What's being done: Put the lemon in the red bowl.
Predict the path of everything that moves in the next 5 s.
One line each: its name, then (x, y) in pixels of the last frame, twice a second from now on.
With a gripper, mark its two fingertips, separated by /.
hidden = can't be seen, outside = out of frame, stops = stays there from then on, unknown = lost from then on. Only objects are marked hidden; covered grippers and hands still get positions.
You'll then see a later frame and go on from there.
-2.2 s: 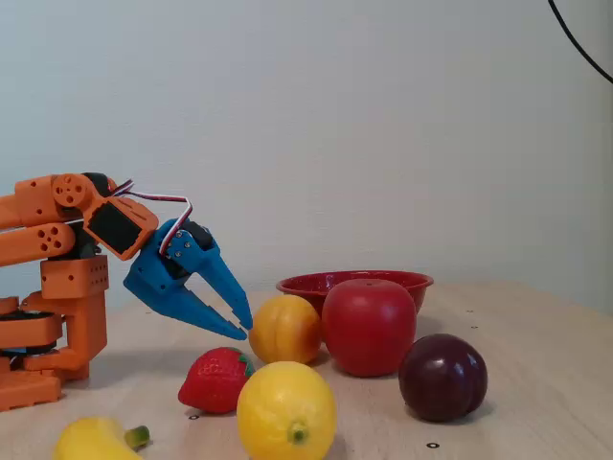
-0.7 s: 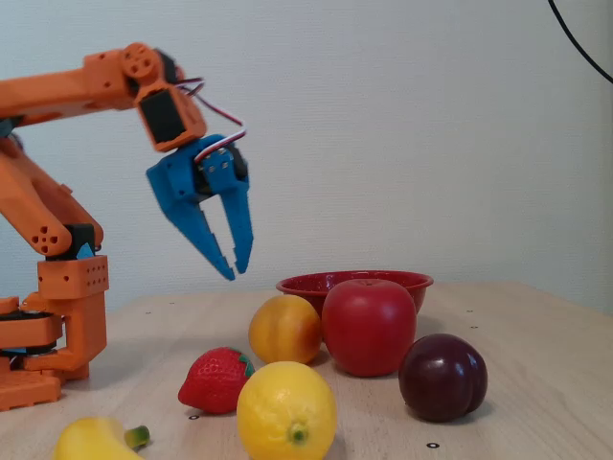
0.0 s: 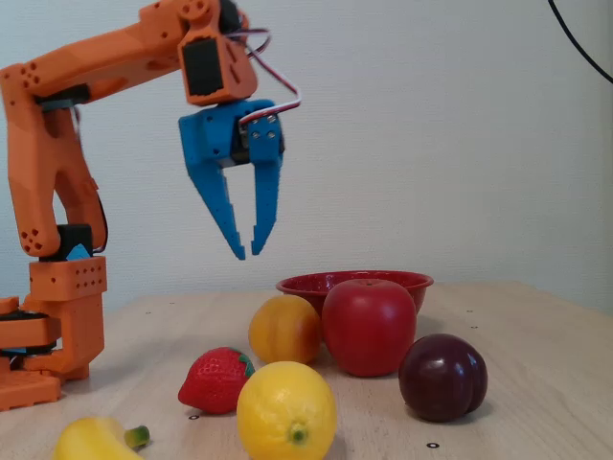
blue gripper: (243, 259)/(255, 254) (245, 287)/(286, 275) (219, 320)/(341, 283) (207, 348)/(387, 284) (214, 382)/(406, 296) (211, 432)/(409, 345) (211, 450)/(411, 363) (215, 458)/(412, 375) (222, 458)/(415, 374) (224, 458)/(416, 379) (227, 458)/(411, 395)

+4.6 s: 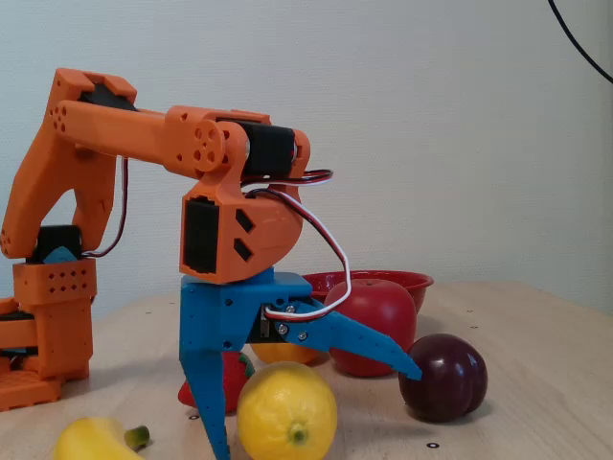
yellow lemon: (286, 413) (286, 413) (286, 413) (286, 413) (276, 414) (265, 388) (286, 333) (315, 272) (343, 211) (352, 241) (361, 271)
blue gripper: (225, 458)/(418, 379) (228, 458)/(409, 401) (228, 458)/(391, 422) (227, 458)/(368, 440) (226, 458)/(351, 447) (215, 431)/(339, 422) (245, 375)/(350, 360) (286, 311)/(367, 289) (327, 247)/(384, 218) (336, 257)/(386, 220) (345, 266)/(389, 222)

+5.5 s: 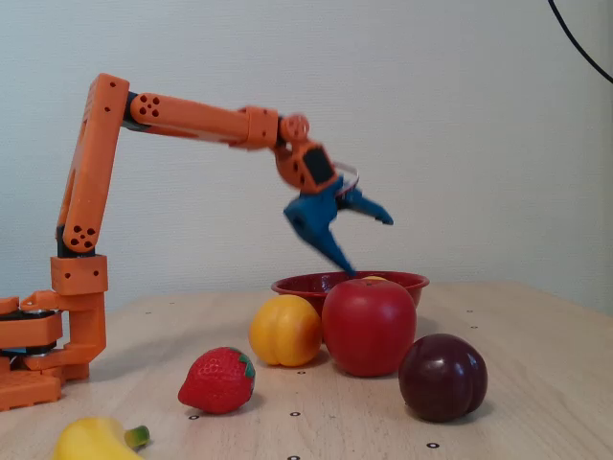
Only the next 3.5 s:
yellow lemon: (371, 301) (352, 301) (332, 302) (325, 302) stops
blue gripper: (353, 275)/(391, 224) (330, 257)/(354, 224) (306, 240)/(318, 223) (287, 270)/(294, 259) (273, 318)/(279, 307) (262, 318)/(267, 308) (247, 334)/(253, 325) (248, 333)/(253, 324)

